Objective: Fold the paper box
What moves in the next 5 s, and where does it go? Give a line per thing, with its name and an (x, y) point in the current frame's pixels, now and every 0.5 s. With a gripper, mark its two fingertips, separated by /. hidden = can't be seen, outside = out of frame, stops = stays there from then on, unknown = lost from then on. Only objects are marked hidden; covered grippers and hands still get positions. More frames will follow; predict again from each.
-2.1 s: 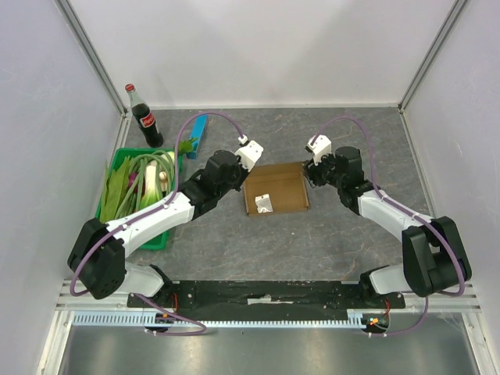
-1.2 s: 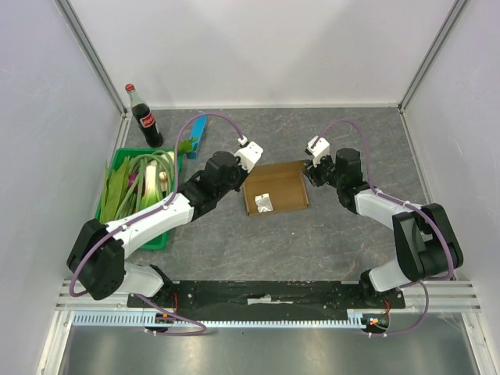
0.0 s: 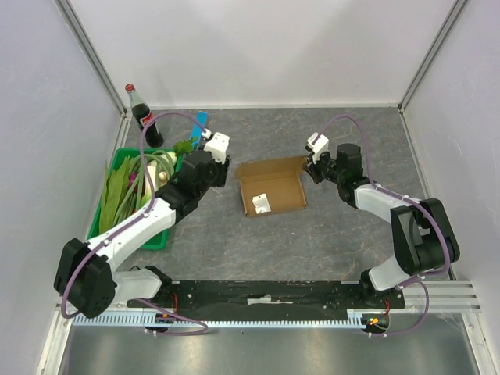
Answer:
brown cardboard box: (272, 187) (273, 186) (273, 184) (272, 186) (271, 187) (270, 197) (271, 205) (271, 205) (270, 205) (269, 201) (266, 197)
small white packet: (262, 204) (263, 203) (262, 202) (260, 204) (259, 207) (257, 211) (259, 215) (258, 208) (258, 201) hidden hidden
robot's left gripper: (215, 163)/(227, 168) (229, 171)/(240, 177) (240, 168)/(242, 169) (243, 160)/(243, 160) (243, 170)/(243, 170) (242, 179)/(242, 179) (243, 189)/(243, 189) (244, 195)/(244, 195) (240, 198)/(240, 198) (234, 201)/(234, 201) (234, 201)/(234, 201)
robot's right gripper: (302, 166)/(302, 166) (303, 164)/(303, 164) (303, 165)/(303, 165) (302, 167)/(302, 167) (301, 173)/(301, 173) (299, 181)/(299, 181) (301, 188)/(301, 188) (303, 194)/(303, 194) (298, 197)/(309, 197) (296, 210)/(319, 211) (282, 188)/(292, 200)

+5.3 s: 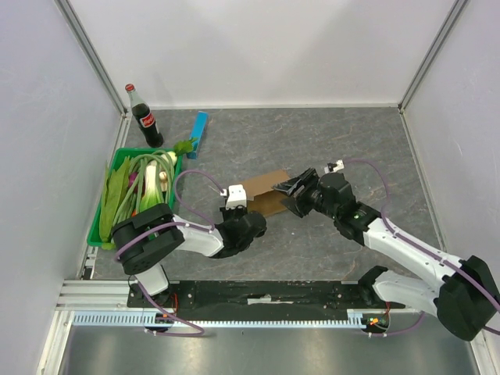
robot's left gripper: (233, 203)/(233, 203) (233, 203)/(233, 203) (233, 216)/(250, 219) (237, 214)/(247, 218) (254, 208)/(257, 208) (255, 210)/(258, 211) (254, 210)/(258, 210) (252, 208)/(256, 209) (240, 196)/(254, 199) (220, 212)/(235, 211) (204, 207)/(217, 201)
robot's right gripper: (274, 186)/(280, 199) (270, 189)/(272, 193) (270, 190)/(270, 190) (275, 201)/(275, 201) (275, 207)/(281, 215) (276, 173)/(281, 173) (278, 202)/(280, 203) (284, 199)/(289, 199) (289, 185)/(298, 184) (292, 199)/(305, 197) (265, 227)/(274, 210)

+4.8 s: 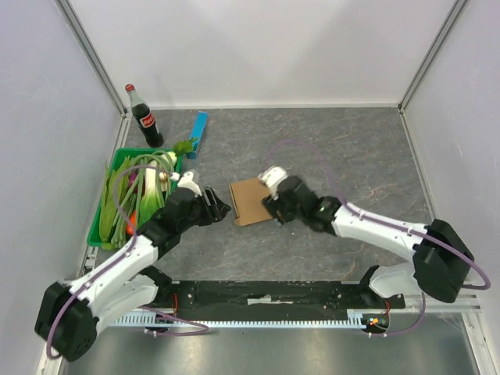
robot's left gripper: (215, 210)/(229, 207) (192, 210)/(205, 203) (189, 214)/(201, 207) (191, 216)/(205, 208) (195, 216)/(209, 209) (192, 216)/(206, 208) (191, 216)/(205, 208) (189, 217)/(203, 209) (202, 216)/(218, 205) (221, 202)/(232, 189) (235, 201)/(243, 188)
robot's right gripper: (274, 212)/(288, 200) (273, 231)/(274, 222) (273, 221)/(274, 216) (273, 208)/(273, 208) (268, 215)/(272, 202) (267, 220)/(270, 207) (270, 216)/(272, 208) (270, 208)/(270, 208) (269, 202)/(269, 202) stops

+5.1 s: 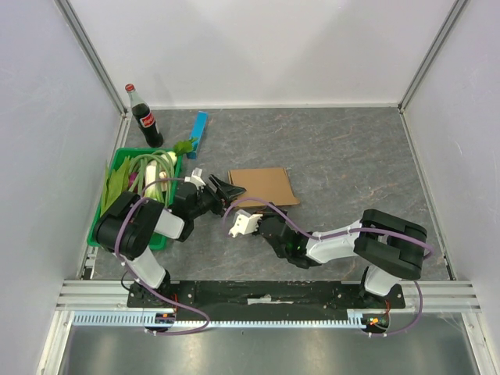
brown cardboard box: (263, 189) (263, 188) (264, 198) (264, 209) (263, 216) (266, 216) (270, 213) (273, 204) stops
robot's left gripper: (239, 201)/(245, 189) (242, 197)/(244, 192) (240, 204)/(242, 198) (239, 219)/(240, 211) (237, 221)/(237, 212) (236, 228)/(238, 211) (212, 212)/(220, 201) (224, 213)/(241, 216) (230, 193)/(239, 196) (232, 175)/(240, 180) (237, 176)/(243, 180)
robot's right gripper: (269, 202)/(269, 202) (265, 208)/(267, 202) (256, 208)/(271, 183) (253, 231)/(262, 204) (262, 226)/(268, 210) (265, 223)/(268, 215) (278, 221)/(280, 213) (275, 210)/(278, 202) (275, 205)/(278, 198) (275, 202)/(278, 196) (273, 201)/(276, 195)

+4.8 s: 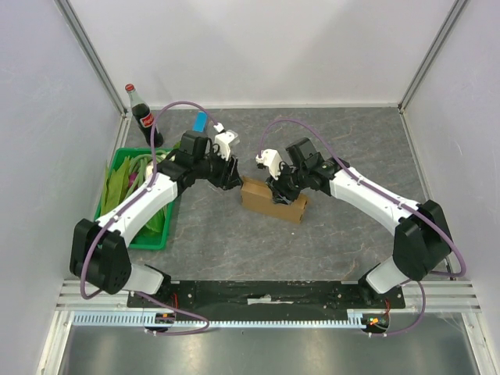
robot's left gripper: (234, 177)/(242, 182) (239, 177)/(243, 180) (243, 180)/(243, 180) (243, 181)/(243, 181) (244, 181)/(244, 181) (245, 183)/(245, 183) stops
robot's right gripper: (274, 201)/(276, 195) (273, 201)/(276, 195) (273, 201)/(276, 195) (273, 201)/(276, 195) (274, 201)/(276, 195) (274, 200)/(278, 193) (280, 193)/(301, 181) (313, 203)/(321, 201) (312, 202)/(314, 202) (308, 203)/(308, 203) (308, 201)/(308, 201)

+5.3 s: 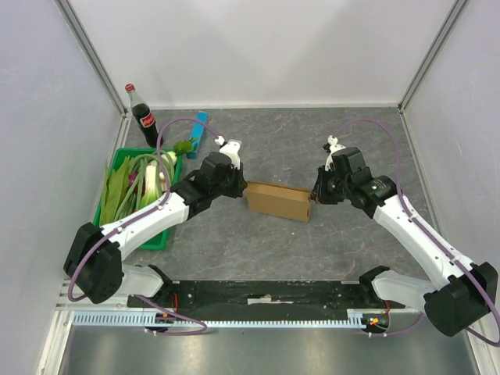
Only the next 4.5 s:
robot's left gripper: (246, 185)/(246, 185) (248, 186)/(248, 186) (248, 188)/(248, 188) (248, 188)/(248, 188) (248, 188)/(248, 188) (249, 189)/(249, 189) (242, 196)/(249, 198) (233, 196)/(252, 196) (236, 187)/(251, 180) (244, 193)/(253, 188)
robot's right gripper: (309, 197)/(309, 197) (309, 205)/(309, 205) (298, 204)/(318, 205) (302, 192)/(309, 212) (294, 190)/(297, 210) (293, 190)/(295, 205) (294, 194)/(295, 203) stops

